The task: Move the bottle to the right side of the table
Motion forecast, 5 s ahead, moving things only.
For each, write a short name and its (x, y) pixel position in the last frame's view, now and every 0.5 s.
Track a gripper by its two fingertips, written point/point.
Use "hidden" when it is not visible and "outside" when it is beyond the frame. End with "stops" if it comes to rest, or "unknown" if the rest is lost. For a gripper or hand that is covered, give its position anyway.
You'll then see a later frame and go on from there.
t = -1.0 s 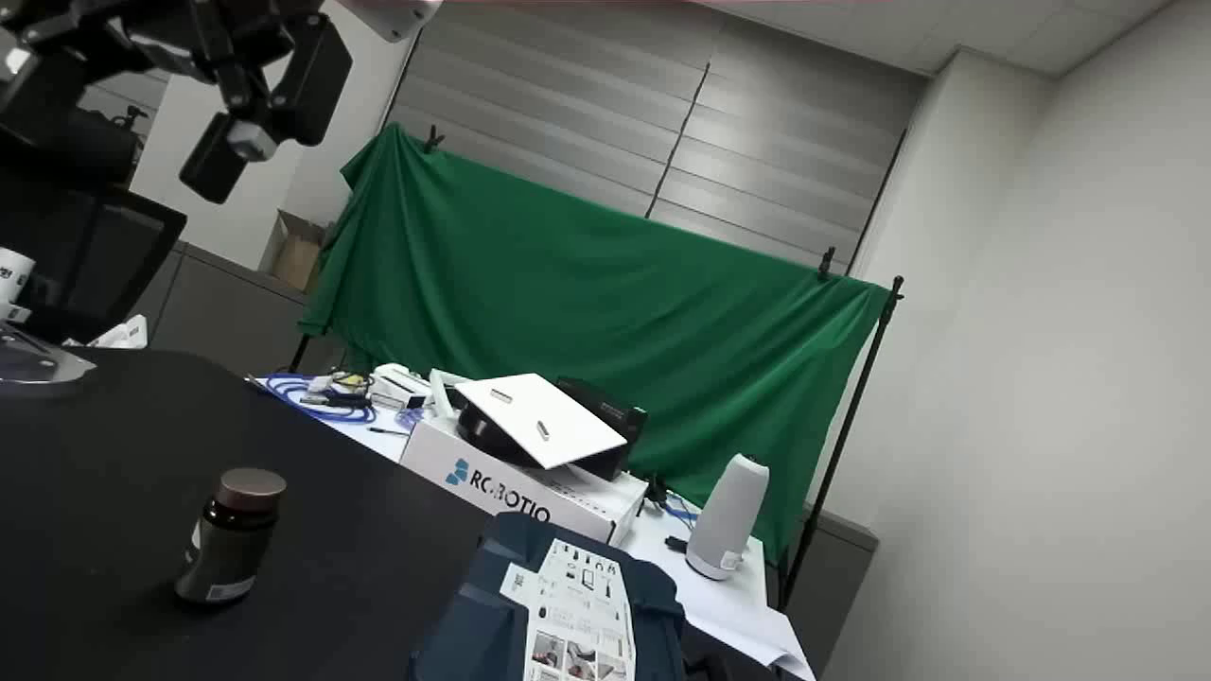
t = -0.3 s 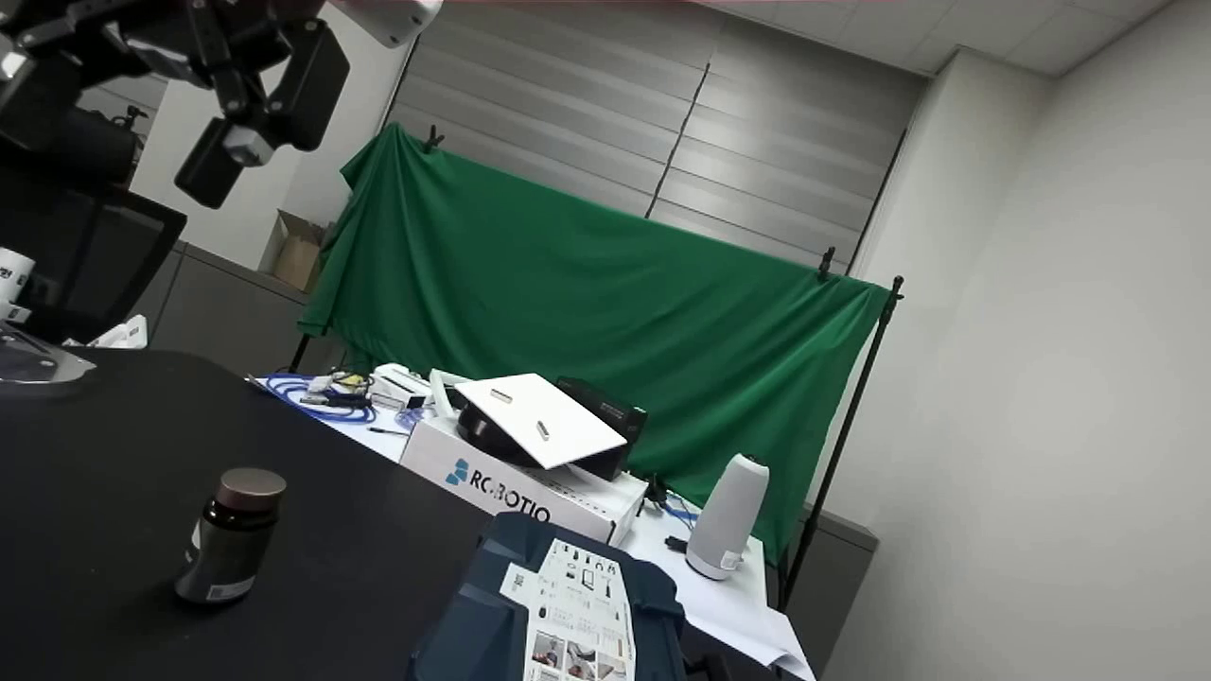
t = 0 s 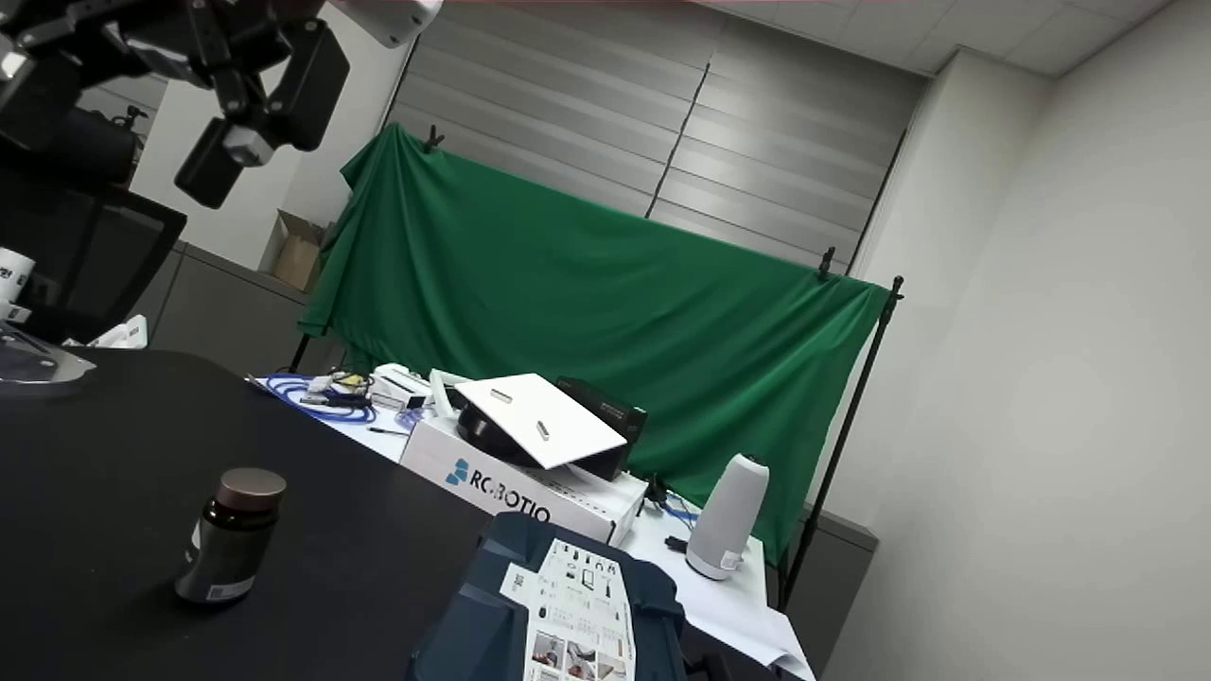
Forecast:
gripper: (197, 194)/(27, 139) (223, 204)/(58, 153) (233, 216)/(70, 167) (286, 227)/(134, 186) (381, 245)/(261, 222) (394, 288)/(293, 271) (388, 374)/(296, 357) (353, 416)/(261, 400) (338, 424)/(243, 408) (337, 429)/(242, 413) (335, 451)/(241, 438)

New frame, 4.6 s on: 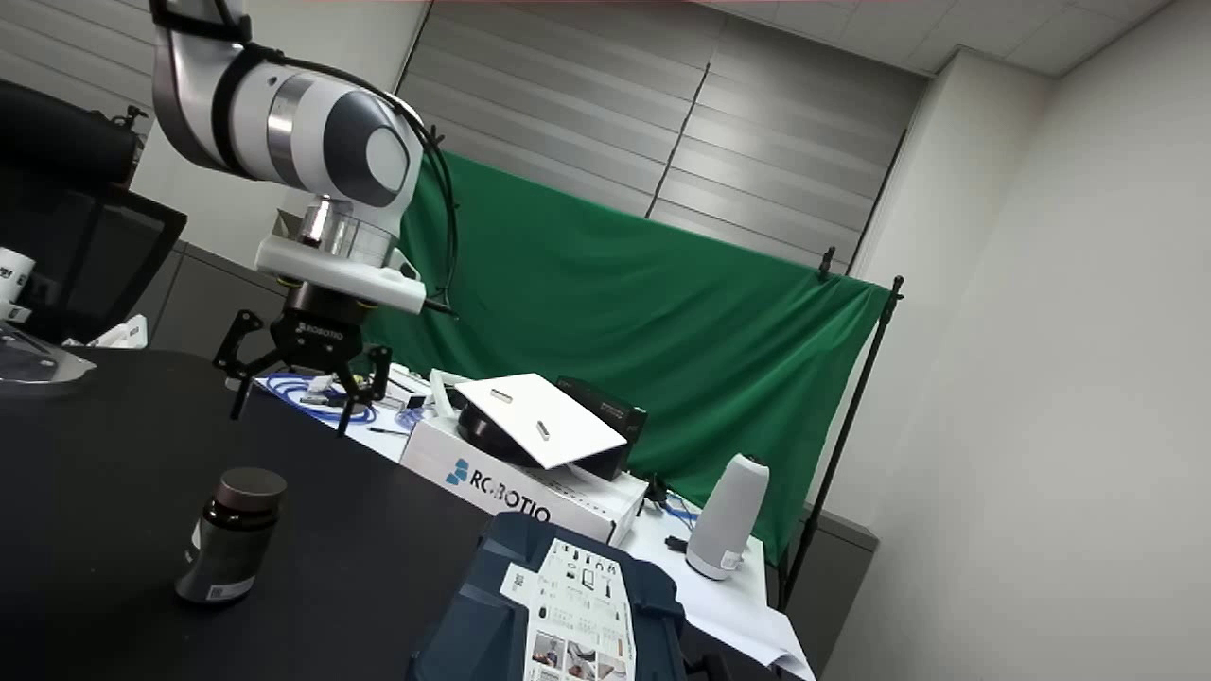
dark brown pill bottle: (231, 537) (231, 537) (231, 537) (231, 537) (234, 534) (249, 517) (297, 502) (368, 497) (411, 494) hidden hidden
gripper: (337, 434)/(242, 418) (332, 453)/(238, 441) (297, 474)/(199, 459) (293, 491)/(191, 475) (282, 507)/(210, 498) (284, 500)/(221, 494) (328, 449)/(267, 442) (396, 428)/(332, 420) (492, 482)/(417, 472) (531, 603)/(438, 586) outside

